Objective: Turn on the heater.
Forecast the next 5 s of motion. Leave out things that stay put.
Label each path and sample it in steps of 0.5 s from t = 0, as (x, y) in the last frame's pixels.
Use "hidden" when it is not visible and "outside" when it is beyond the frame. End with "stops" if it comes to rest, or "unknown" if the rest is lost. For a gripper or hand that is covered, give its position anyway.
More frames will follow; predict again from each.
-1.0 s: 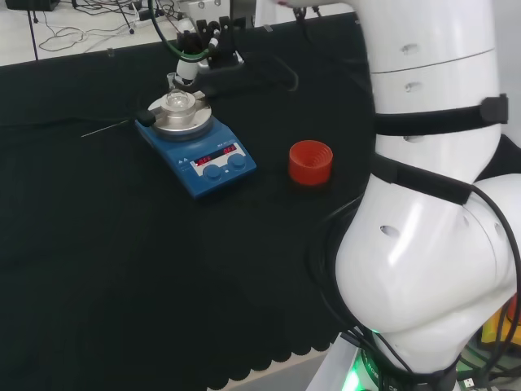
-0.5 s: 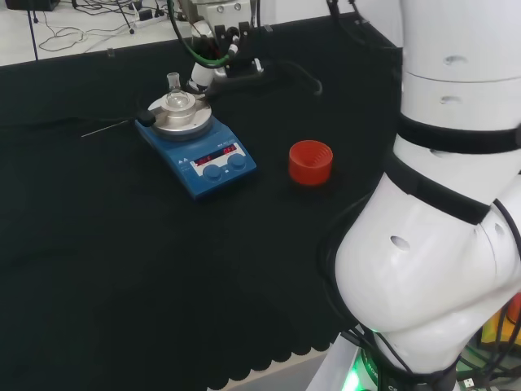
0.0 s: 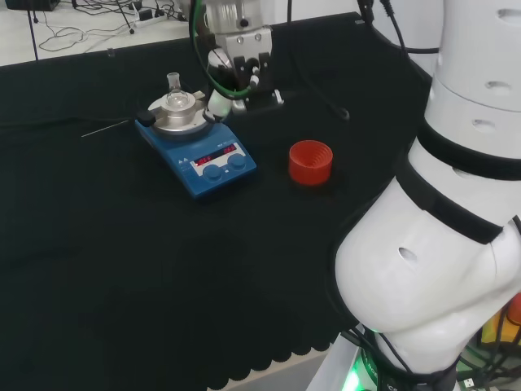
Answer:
robot's hand: (211, 108) (223, 141) (231, 151) (233, 163) (234, 169) (237, 173) (235, 174) stops

